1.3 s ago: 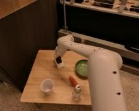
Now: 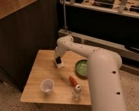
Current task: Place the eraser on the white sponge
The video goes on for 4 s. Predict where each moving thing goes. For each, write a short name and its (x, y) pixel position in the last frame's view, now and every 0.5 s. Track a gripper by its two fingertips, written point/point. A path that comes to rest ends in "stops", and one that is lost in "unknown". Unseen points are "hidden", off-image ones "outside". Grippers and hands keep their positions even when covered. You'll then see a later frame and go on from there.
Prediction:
robot's right gripper: (56, 58)/(56, 58) (56, 58)/(56, 58) (56, 58)/(55, 58) (57, 58)/(55, 58) (58, 58)/(57, 58) (59, 59)/(56, 60) (62, 58)/(53, 61) (64, 58)/(52, 60) (64, 58)/(53, 60)

